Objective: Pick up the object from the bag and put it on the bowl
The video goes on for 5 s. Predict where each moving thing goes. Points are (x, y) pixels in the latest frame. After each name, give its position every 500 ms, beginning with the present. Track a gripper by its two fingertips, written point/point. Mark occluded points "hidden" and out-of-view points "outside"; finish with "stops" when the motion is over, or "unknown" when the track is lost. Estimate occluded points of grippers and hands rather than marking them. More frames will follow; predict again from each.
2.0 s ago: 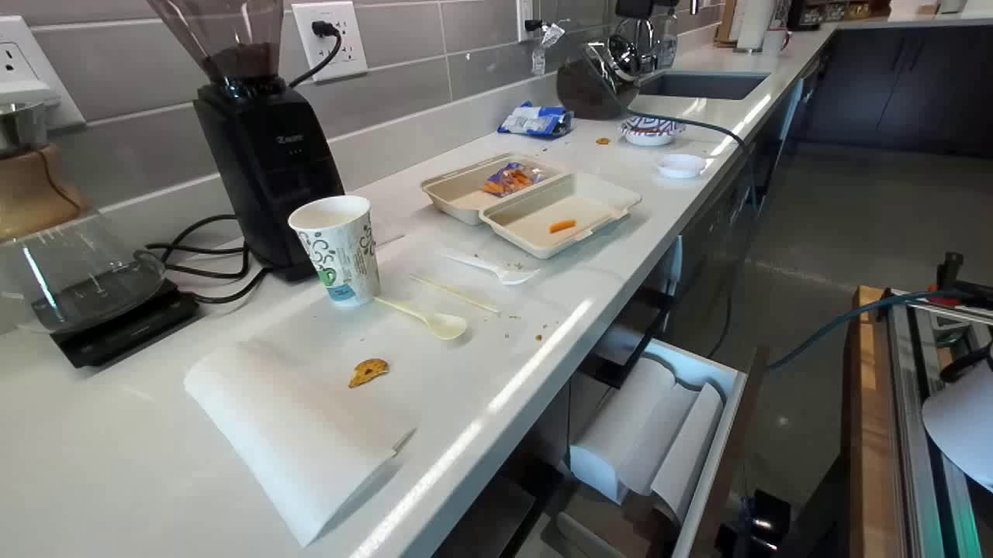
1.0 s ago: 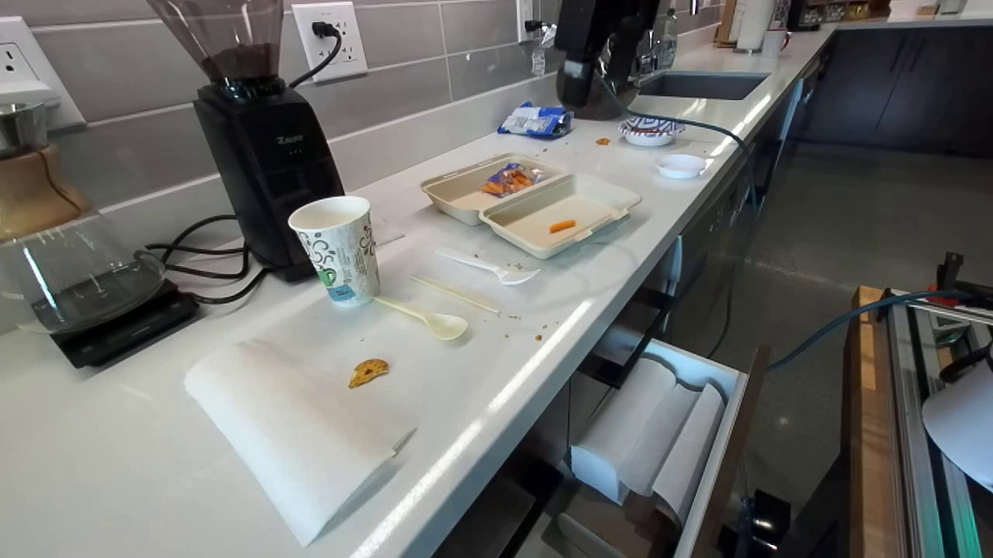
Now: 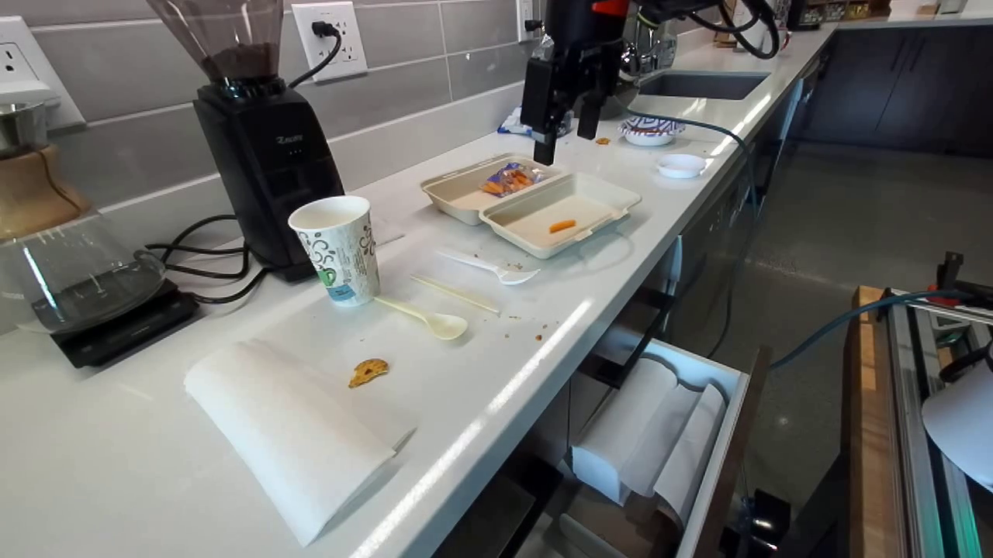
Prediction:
baby carrot: (562, 226) (562, 226) (562, 226) (562, 226) (562, 226) (559, 227) (555, 227) (551, 228) (543, 228) (534, 228) (529, 228)
gripper: (583, 137)/(545, 161) (571, 133)/(536, 153) (549, 153)/(532, 165) (530, 167)/(530, 167) (529, 168)/(529, 168) (523, 172)/(523, 172) (510, 183)/(510, 183) (498, 184)/(497, 184) (494, 173)/(494, 173) (507, 179)/(507, 180) (514, 171)/(514, 172)

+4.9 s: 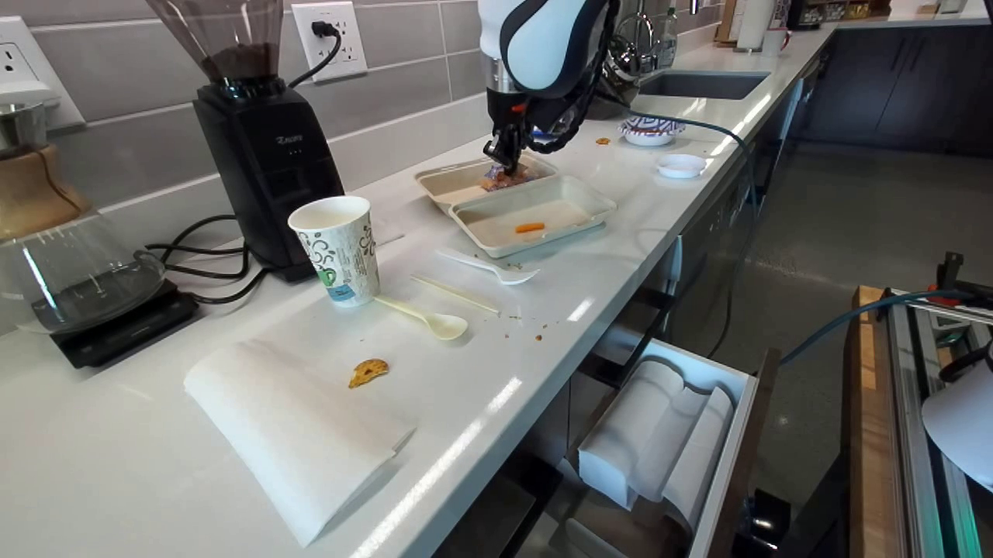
gripper: (511, 173)/(510, 174) (520, 170)/(520, 170) (520, 171)/(520, 172) (523, 171)/(521, 173) (523, 172)/(521, 174) (511, 181)/(508, 184) (514, 172)/(512, 173) (518, 170)/(514, 173) (526, 167)/(522, 171) (539, 162)/(532, 167) (537, 168)/(529, 174)

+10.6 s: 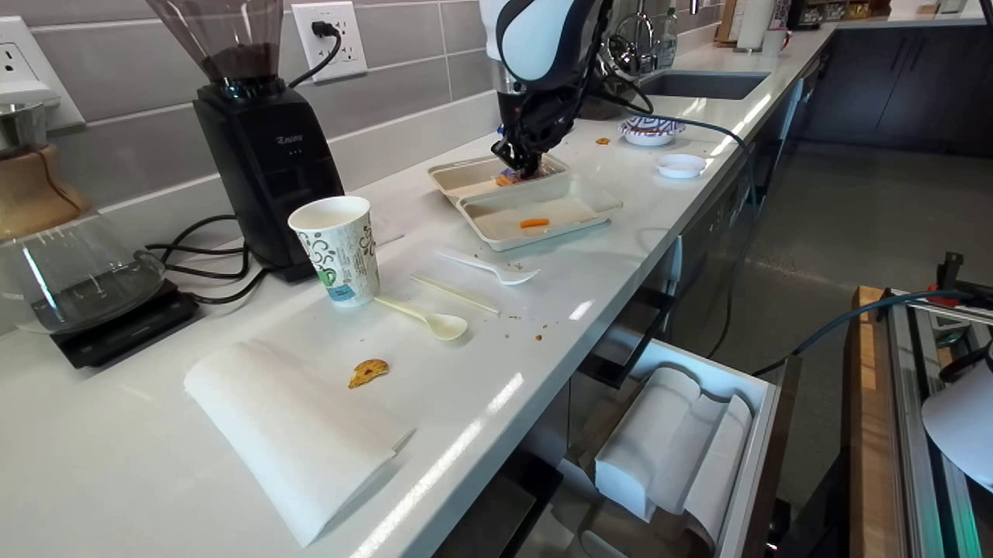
baby carrot: hidden hidden hidden hidden (520, 171) (520, 171) hidden (514, 168) (513, 159) (526, 153) (541, 155)
gripper: (534, 175)/(526, 180) (529, 180)/(525, 182) (525, 178)/(524, 179) (523, 177)/(522, 177) (532, 171)/(513, 183) (530, 176)/(516, 185) (525, 180)/(522, 182) (522, 171)/(518, 173) (523, 160)/(519, 162) (536, 156)/(532, 159) (550, 162)/(546, 164)

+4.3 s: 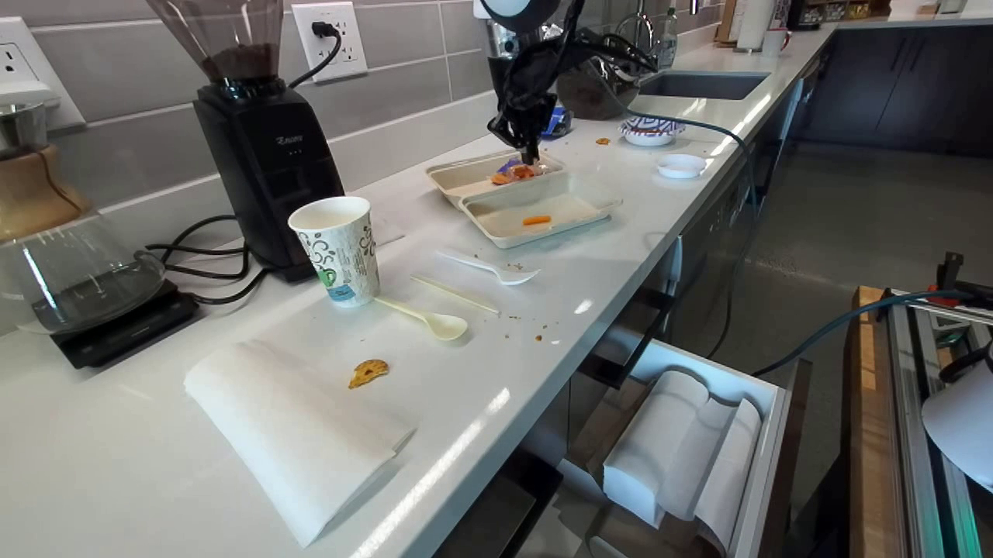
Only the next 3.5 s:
baby carrot: (523, 153) (534, 152) (556, 160) (561, 177) (563, 188) (561, 198) (559, 208) (557, 215)
gripper: (534, 158)/(530, 161) (542, 161)/(538, 164) (566, 163)/(563, 166) (572, 179)/(569, 181) (573, 191)/(570, 193) (565, 199)/(562, 202) (560, 191)/(543, 207) (573, 138)/(544, 159)

